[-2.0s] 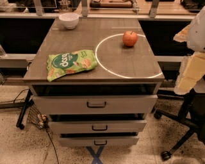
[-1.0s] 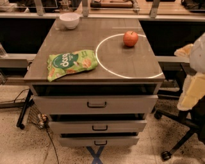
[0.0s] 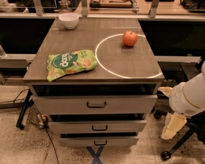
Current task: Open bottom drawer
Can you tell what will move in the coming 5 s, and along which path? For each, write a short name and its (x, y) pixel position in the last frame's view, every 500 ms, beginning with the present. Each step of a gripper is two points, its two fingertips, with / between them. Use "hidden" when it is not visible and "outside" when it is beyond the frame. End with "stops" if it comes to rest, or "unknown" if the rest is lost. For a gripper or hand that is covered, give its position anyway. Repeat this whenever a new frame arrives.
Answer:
white robot gripper with yellow fingers: (159, 89)/(164, 138) (157, 93)/(163, 142) (153, 106)/(158, 153) (148, 115)/(152, 157) (145, 120)/(149, 160) (142, 123)/(146, 161) (138, 128)/(141, 163) (137, 130)/(139, 163) (136, 132)/(137, 163) (135, 133)/(136, 163) (135, 135)/(135, 163)

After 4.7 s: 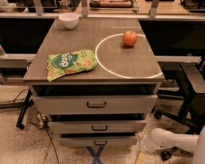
gray drawer with black handle: (99, 140) (99, 140) (99, 140) (99, 140) (99, 140) (99, 140) (99, 143) (99, 146) (99, 146) (99, 148) (99, 149)
white robot gripper with yellow fingers: (135, 134)/(136, 163) (135, 135)/(134, 163) (134, 137)/(133, 163) (132, 134)/(131, 161) (131, 134)/(129, 158) (130, 134)/(127, 153) (129, 141)/(127, 152) (129, 146)/(128, 153) (129, 147)/(128, 153) (130, 151)/(129, 157) (131, 155)/(130, 161)

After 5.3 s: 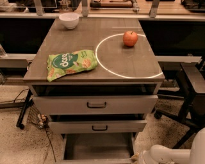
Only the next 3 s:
white robot gripper with yellow fingers: (131, 158)/(131, 163) (133, 161)/(132, 163) outside outside outside (148, 154)/(147, 163) (161, 141)/(158, 163)

